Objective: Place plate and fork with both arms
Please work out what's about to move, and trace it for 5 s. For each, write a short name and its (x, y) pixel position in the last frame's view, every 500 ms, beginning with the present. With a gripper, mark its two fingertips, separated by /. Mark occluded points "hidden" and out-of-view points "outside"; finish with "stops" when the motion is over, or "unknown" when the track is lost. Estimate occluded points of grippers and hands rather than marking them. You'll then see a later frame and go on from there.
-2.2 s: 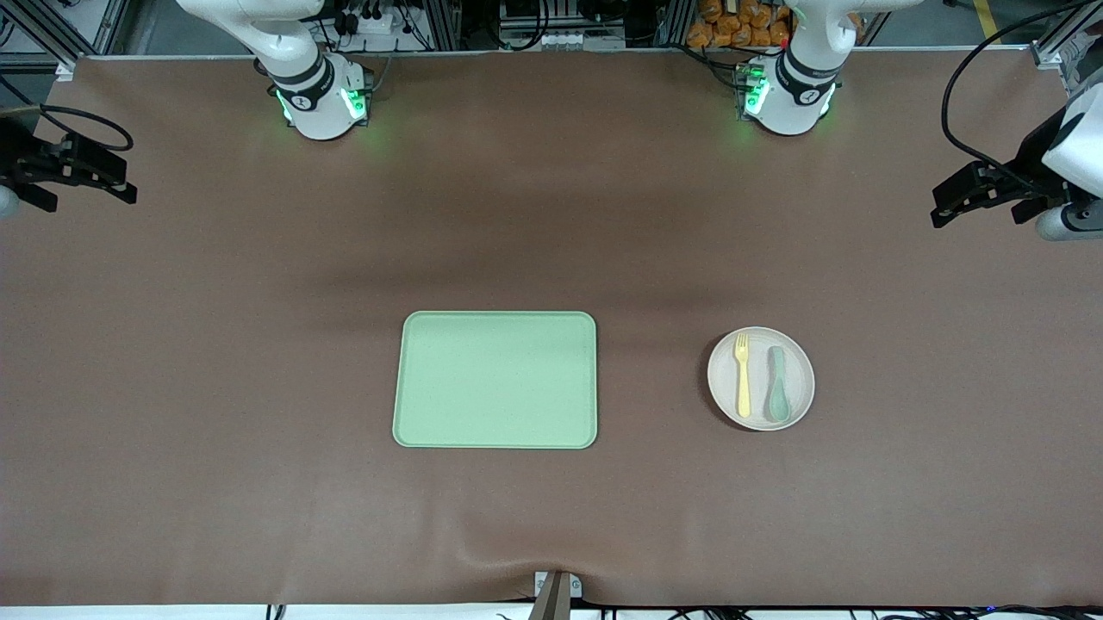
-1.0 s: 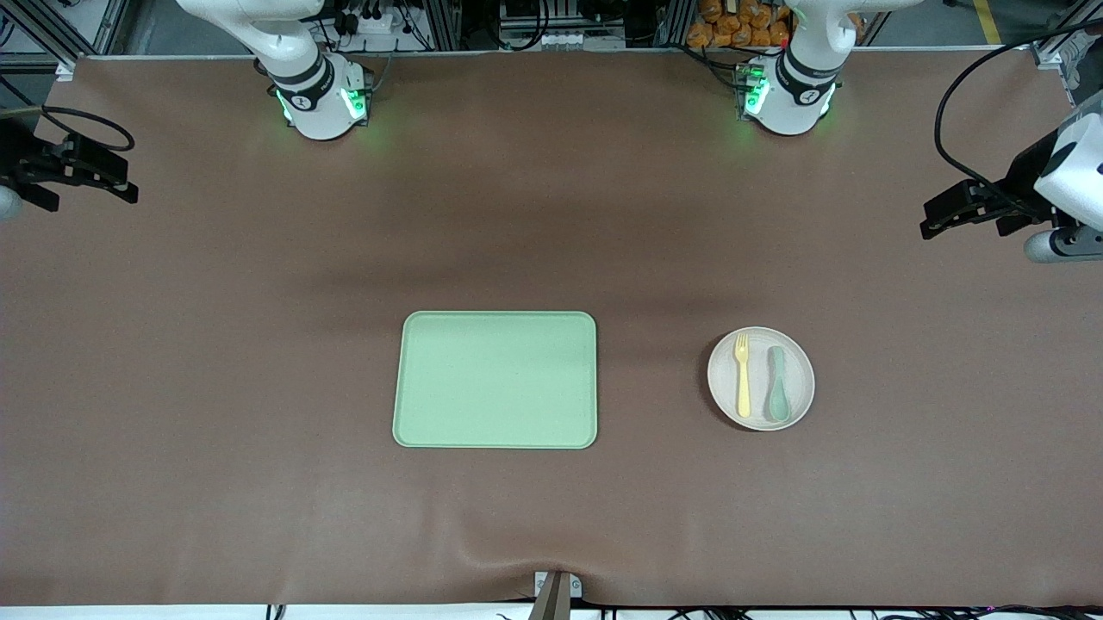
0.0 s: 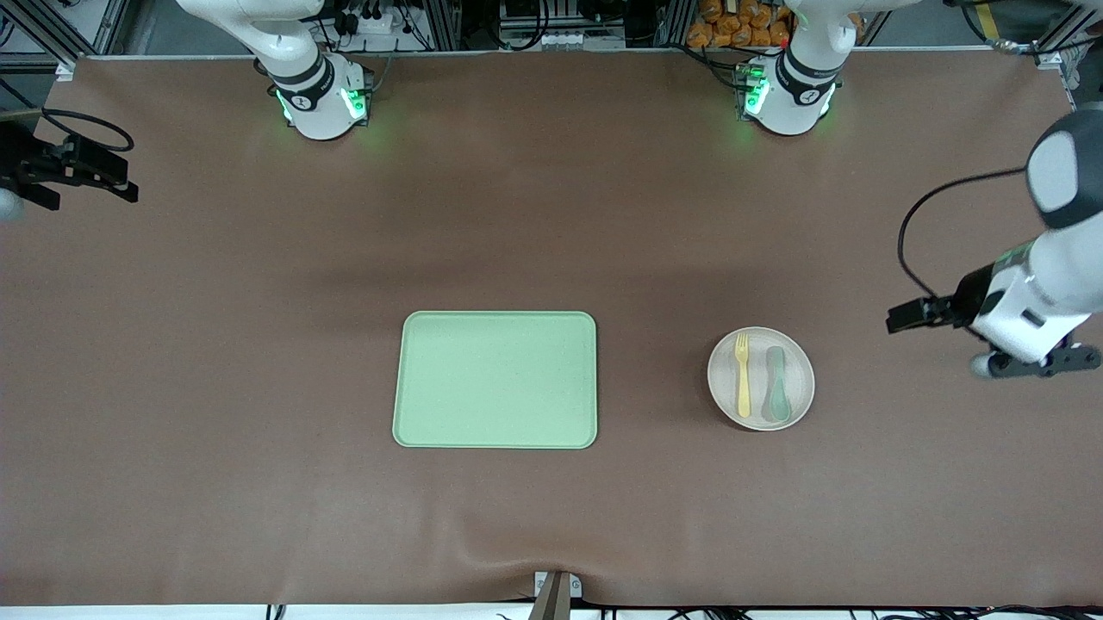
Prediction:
beige round plate: (760, 379) (760, 379) (760, 379) (760, 379) (760, 380) (760, 380) (759, 384) (752, 391) (706, 395) (625, 384) (567, 381)
yellow fork: (743, 374) (743, 374) (743, 374) (743, 374) (742, 375) (741, 376) (742, 381) (737, 388) (691, 390) (612, 381) (554, 377)
green spoon: (777, 384) (777, 384) (777, 384) (777, 384) (778, 385) (779, 385) (778, 389) (771, 396) (727, 403) (646, 394) (588, 389)
robot's left gripper: (891, 328)/(950, 322) (841, 374)/(889, 367) (814, 372)/(856, 365) (805, 376)/(840, 370) (803, 379)/(825, 376) (807, 380)/(813, 379) (806, 382)/(808, 381) (807, 392)/(808, 392) (765, 406)/(768, 406) (682, 393)/(684, 393) (616, 384)/(618, 384)

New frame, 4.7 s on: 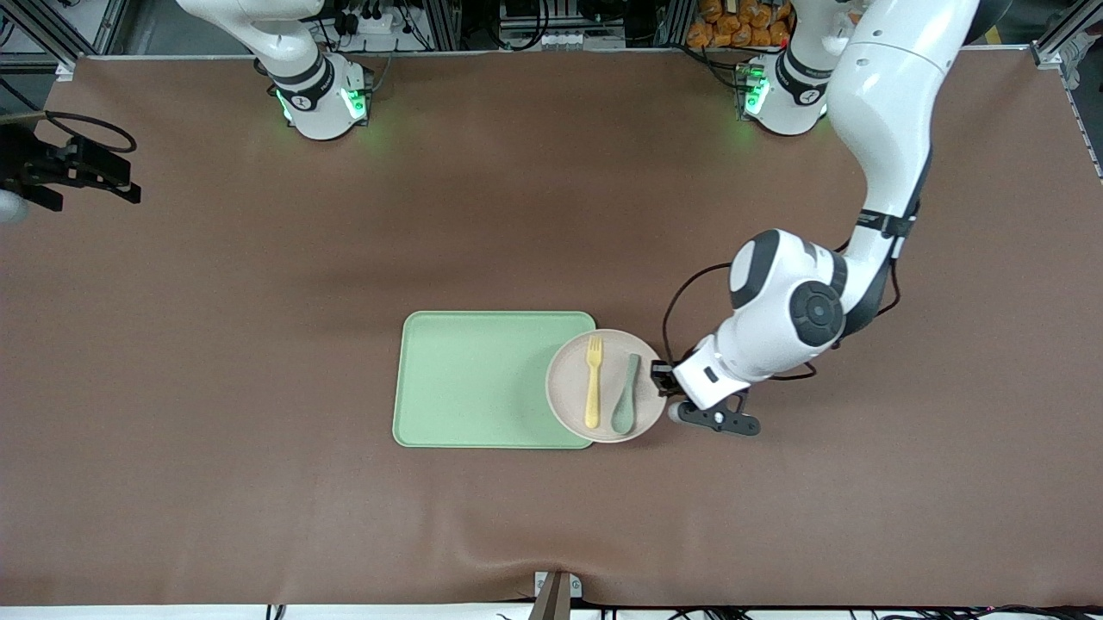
beige round plate: (607, 386) (552, 378) (538, 369) (531, 370) stops
yellow fork: (593, 381) (540, 375) (529, 364) (522, 365) stops
green spoon: (627, 394) (573, 387) (559, 377) (550, 377) stops
robot's left gripper: (659, 391)/(662, 391) (603, 381)/(606, 381) (589, 373)/(591, 374) (579, 374)/(581, 375) (568, 376)/(580, 378) (568, 386)/(615, 393) (704, 374)/(764, 378) (832, 323)/(897, 320) (904, 260)/(971, 252) (958, 240)/(1030, 235) (959, 231)/(1031, 226)
robot's right gripper: (64, 203)/(136, 196) (64, 203)/(137, 195) (65, 202)/(137, 194) (68, 201)/(140, 194) (84, 222)/(152, 216) (129, 274)/(191, 266) (222, 333)/(283, 324) (341, 365)/(396, 360) (432, 378)/(480, 374) (484, 375)/(512, 372) (495, 371)/(521, 369)

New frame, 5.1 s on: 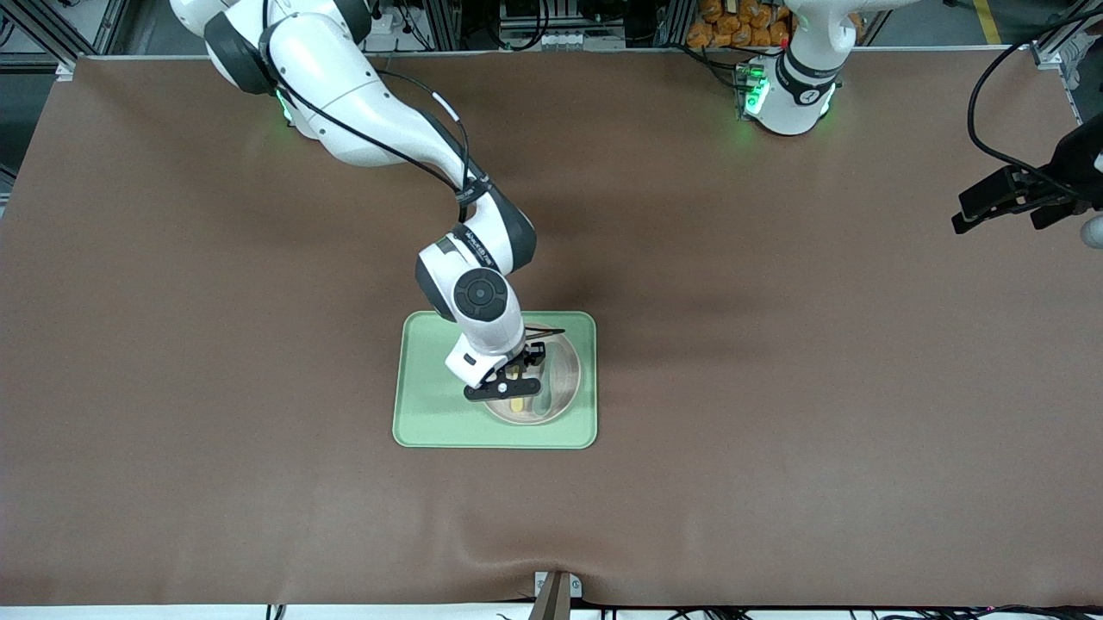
yellow fork: (517, 370) (517, 370) (517, 371) (513, 375) (477, 389) (438, 387) (436, 384) stops
robot's right gripper: (497, 370)/(522, 368) (500, 369)/(522, 367) (510, 370)/(519, 369) (508, 373)/(515, 373) (473, 388)/(480, 389) (428, 389)/(436, 389) (430, 383)/(438, 383) (437, 377)/(444, 377) (422, 376)/(456, 376) (384, 383)/(431, 385) (282, 360)/(335, 358)

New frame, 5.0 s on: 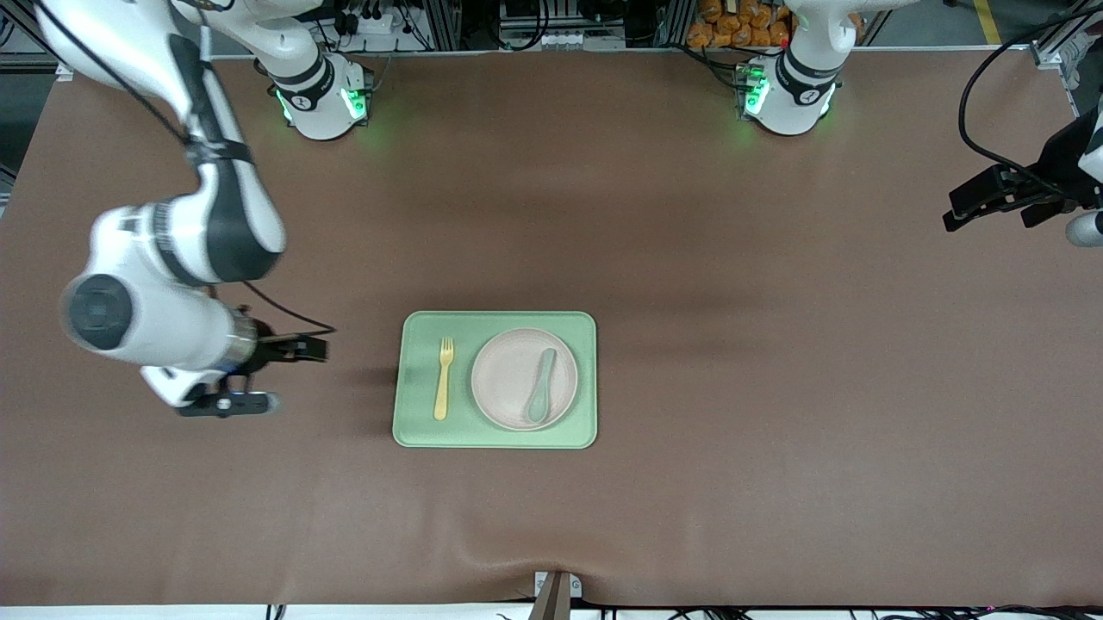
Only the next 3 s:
robot's left gripper: (949, 226)/(1020, 221) (931, 222)/(1006, 220) (929, 214)/(1005, 213) stops
robot's right gripper: (269, 359)/(323, 356) (172, 324)/(230, 319) (105, 236)/(171, 236) (97, 209)/(163, 209) (61, 200)/(135, 201) stops

